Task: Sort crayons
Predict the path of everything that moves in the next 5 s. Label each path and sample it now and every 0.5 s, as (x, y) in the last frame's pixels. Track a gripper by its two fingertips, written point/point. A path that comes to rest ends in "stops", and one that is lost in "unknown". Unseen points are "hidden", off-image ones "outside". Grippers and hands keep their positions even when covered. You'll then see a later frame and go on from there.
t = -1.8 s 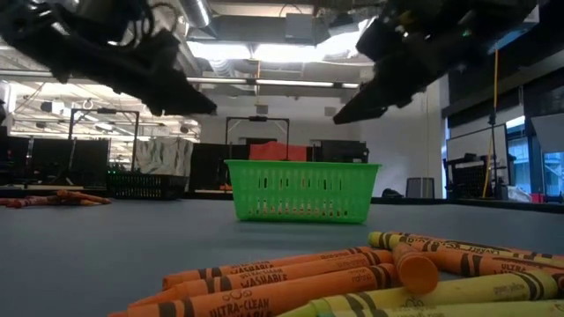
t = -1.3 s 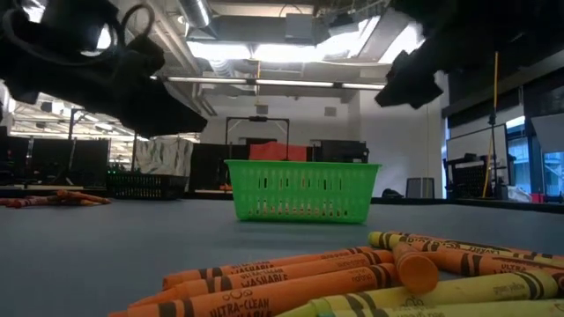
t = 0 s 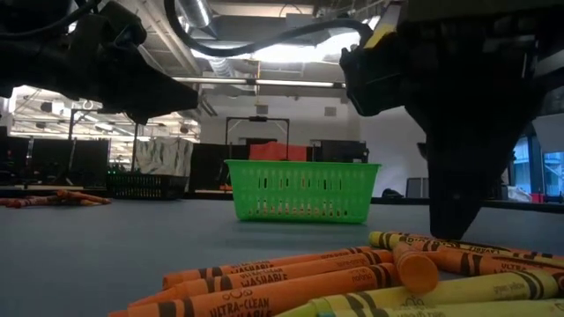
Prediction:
orange crayon: (476, 247) (471, 245) (471, 242) (497, 171) (557, 77) hidden hidden hidden hidden hidden hidden
robot's right gripper: (439, 242)/(445, 247) (425, 259)/(431, 255) (431, 256)/(432, 255) (454, 193)/(454, 193) outside outside outside outside outside (532, 88)/(488, 104) (522, 152)/(473, 153)

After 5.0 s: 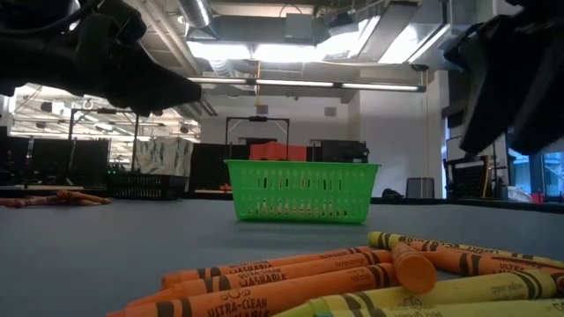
yellow crayon: (467, 250) (467, 250) (467, 250) (488, 248) (505, 246) (494, 198) (434, 119) (349, 98) (313, 94) (304, 99) (300, 97)
robot's left gripper: (202, 96)/(201, 91) (203, 92)/(201, 86) (203, 91)/(202, 84) (204, 89)/(202, 82) (204, 89)/(202, 82) (204, 89)/(202, 82) (205, 88)/(205, 81) (232, 91)/(234, 82) (266, 94)/(271, 86) (306, 90)/(315, 83) (310, 87)/(311, 87)
robot's right gripper: (522, 152)/(473, 153) (511, 155)/(473, 170) (400, 234)/(405, 233) (432, 264)/(430, 251) (453, 268)/(451, 265) (447, 219)/(447, 218) (381, 98)/(381, 98) (311, 86)/(311, 86) (290, 58)/(290, 58) (287, 61)/(287, 62) (286, 55)/(286, 56)

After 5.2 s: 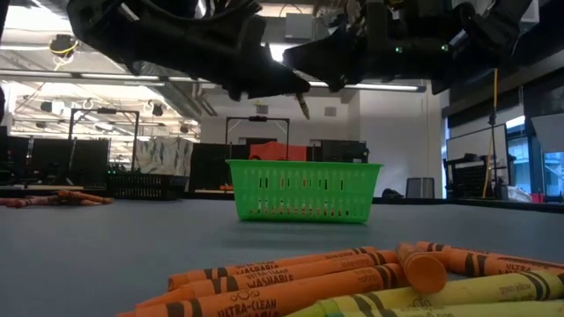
yellow crayon: (299, 96) (224, 97) (174, 127) hidden hidden hidden hidden hidden hidden hidden hidden
orange crayon: (495, 258) (495, 258) (495, 258) (495, 258) (495, 258) (495, 258) (495, 258) (495, 258) (497, 257) (506, 252) (518, 227)
robot's left gripper: (304, 88)/(304, 88) (224, 96)/(225, 97) (169, 135)/(170, 135) (153, 150)/(155, 153) (202, 116)/(204, 115) (210, 81)/(208, 75) (205, 83)/(201, 75) (195, 86)/(186, 74) (202, 72)/(193, 59) (202, 79)/(194, 68) (202, 79)/(194, 68)
robot's right gripper: (285, 54)/(284, 59) (307, 87)/(303, 96) (310, 111)/(306, 117) (310, 112)/(306, 118) (310, 111)/(306, 117) (320, 96)/(309, 109) (399, 65)/(374, 99) (526, 165)/(496, 191) (511, 260)/(487, 260) (509, 269)/(491, 261) (501, 256)/(497, 254)

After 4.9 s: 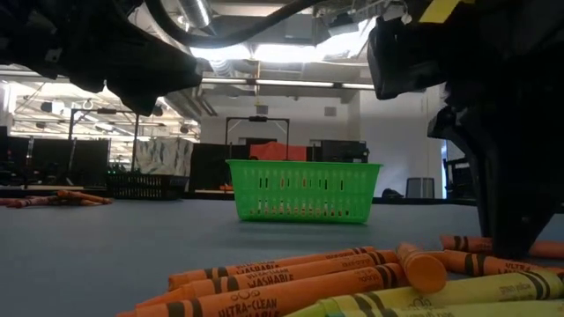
orange crayon: (514, 247) (538, 122) hidden hidden hidden hidden hidden hidden hidden hidden hidden
orange crayon: (505, 268) (505, 268) (505, 268) (505, 268) (505, 268) (505, 268) (505, 268) (505, 268) (507, 266) (527, 256) (552, 175)
robot's right gripper: (499, 260)/(497, 259) (549, 133)/(544, 134) outside outside outside outside outside/(452, 55) (467, 169)/(452, 184) (475, 289)/(461, 267) (490, 282)/(486, 278) (529, 175)/(525, 175)

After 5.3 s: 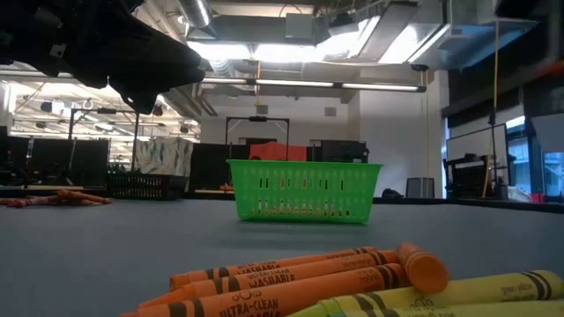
orange crayon: (423, 266) (423, 266) (423, 266) (423, 266) (423, 266) (423, 266) (423, 266) (358, 246) (345, 240) (450, 122) hidden
orange crayon: (273, 268) (273, 268) (273, 268) (273, 268) (273, 268) (273, 268) (273, 268) (256, 267) (216, 253) (194, 244) (185, 241)
orange crayon: (274, 280) (274, 280) (274, 280) (274, 280) (274, 280) (274, 280) (274, 280) (256, 278) (218, 263) (204, 256) (201, 254)
orange crayon: (264, 299) (264, 299) (264, 299) (264, 299) (264, 299) (264, 299) (264, 299) (239, 297) (223, 295) stops
robot's right gripper: outside outside outside outside (540, 108)/(470, 121) (453, 220)/(379, 212) (463, 273)/(392, 252) (430, 273)/(400, 263) (421, 267)/(416, 266) (498, 147)/(492, 148) outside

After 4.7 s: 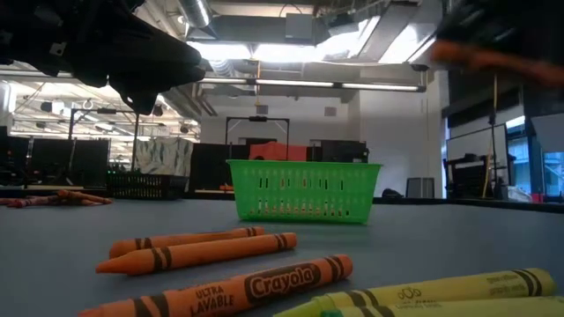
orange crayon: (187, 241) (183, 240) (183, 240) (183, 240) (183, 240) (183, 240) (183, 240) (183, 239) (186, 236) (294, 127) (493, 54)
robot's left gripper: (206, 73)/(199, 60) (206, 73)/(199, 60) (205, 74)/(199, 60) (214, 78)/(209, 66) (210, 86)/(206, 75) (147, 63)/(131, 47) (126, 48)/(105, 28) (128, 50)/(108, 30) (128, 50)/(108, 30) (132, 44)/(112, 24) (156, 41)/(142, 22)
robot's right gripper: outside outside outside outside (454, 81)/(416, 89) (291, 102)/(278, 114) (216, 203)/(212, 199) (218, 246)/(216, 241) (218, 242)/(218, 240) (294, 125)/(291, 127) outside

